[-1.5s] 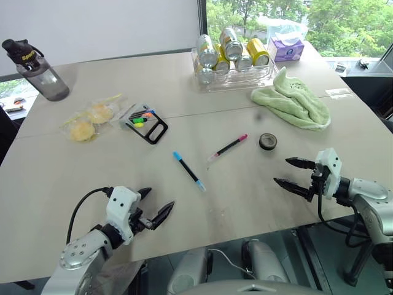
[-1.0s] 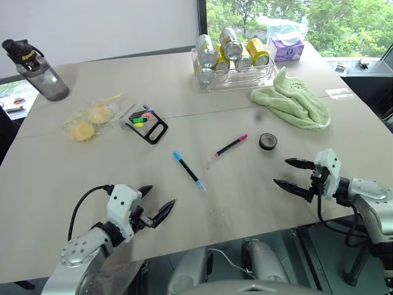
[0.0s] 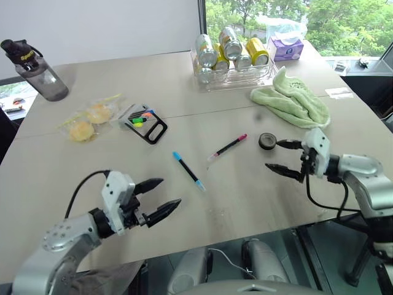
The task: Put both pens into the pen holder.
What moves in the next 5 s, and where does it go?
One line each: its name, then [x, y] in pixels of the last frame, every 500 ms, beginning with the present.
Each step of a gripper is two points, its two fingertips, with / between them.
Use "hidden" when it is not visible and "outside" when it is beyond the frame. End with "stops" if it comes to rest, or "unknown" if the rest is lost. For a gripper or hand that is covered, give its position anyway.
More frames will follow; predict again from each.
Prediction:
black tape roll: [268, 141] [268, 141] [269, 140] [272, 93] [261, 103] [263, 104] [265, 105] stops
pink and black pen: [228, 147] [227, 147] [225, 147] [223, 147] [220, 147] [220, 147] [221, 147] [223, 147] [229, 145] [234, 144] [226, 141]
left gripper: [163, 179]/[181, 199] [168, 168]/[186, 191] [173, 157]/[191, 183] [176, 133]/[196, 159] [172, 119]/[194, 140] [170, 132]/[191, 150] [160, 163]/[180, 179] [159, 166]/[178, 185] [167, 151]/[187, 164] [175, 137]/[196, 144] [183, 128]/[200, 128]
right gripper: [276, 143]/[265, 164] [271, 143]/[263, 156] [265, 143]/[262, 148] [270, 98]/[266, 101] [271, 100]/[268, 103] [271, 111]/[266, 120] [263, 141]/[256, 164] [253, 139]/[249, 163] [245, 140]/[242, 155] [237, 141]/[235, 148] [229, 138]/[226, 148]

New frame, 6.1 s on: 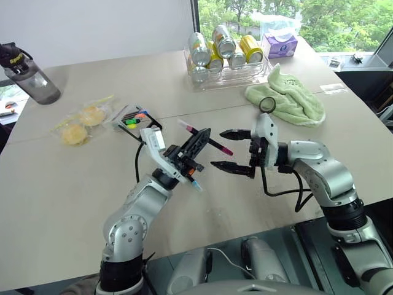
pink and black pen: [206, 138] [196, 132] [157, 117] [153, 119] [145, 118] [141, 118] hidden hidden hidden hidden [125, 117]
left gripper: [205, 129]/[211, 128] [198, 124]/[204, 126] [168, 102]/[171, 111] [161, 107]/[166, 114] [153, 106]/[157, 113] [147, 104]/[154, 113] [144, 94]/[161, 116] [125, 86]/[154, 108] [154, 98]/[179, 120] [142, 144]/[163, 166] [114, 183]/[132, 205]
right gripper: [219, 135]/[210, 163] [249, 131]/[239, 155] [274, 117]/[267, 141] [275, 113]/[265, 137] [276, 111]/[265, 137] [275, 112]/[264, 138] [276, 113]/[265, 139] [275, 116]/[264, 143] [271, 120]/[260, 147] [228, 150]/[220, 166] [191, 176]/[187, 181]

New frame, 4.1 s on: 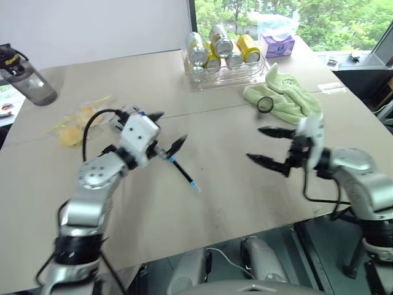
blue and black pen: [184, 173] [184, 172] [185, 171] [194, 160] [202, 132] [189, 124] [176, 116] [162, 113] [152, 114] [143, 116] [135, 118]
left gripper: [164, 112]/[187, 135] [136, 151]/[157, 174] [116, 178]/[135, 200] [138, 154]/[156, 170] [193, 121]/[200, 119] [190, 110]/[196, 111] [186, 98]/[192, 102] [175, 95]/[179, 101] [164, 97]/[169, 104] [155, 102]/[159, 109] [141, 96]/[160, 117]
right gripper: [258, 129]/[246, 154] [221, 155]/[213, 169] [193, 174]/[189, 180] [202, 162]/[199, 167] [212, 139]/[209, 144] [234, 135]/[227, 145] [255, 131]/[245, 146] [267, 115]/[256, 132] [268, 112]/[258, 129] stops

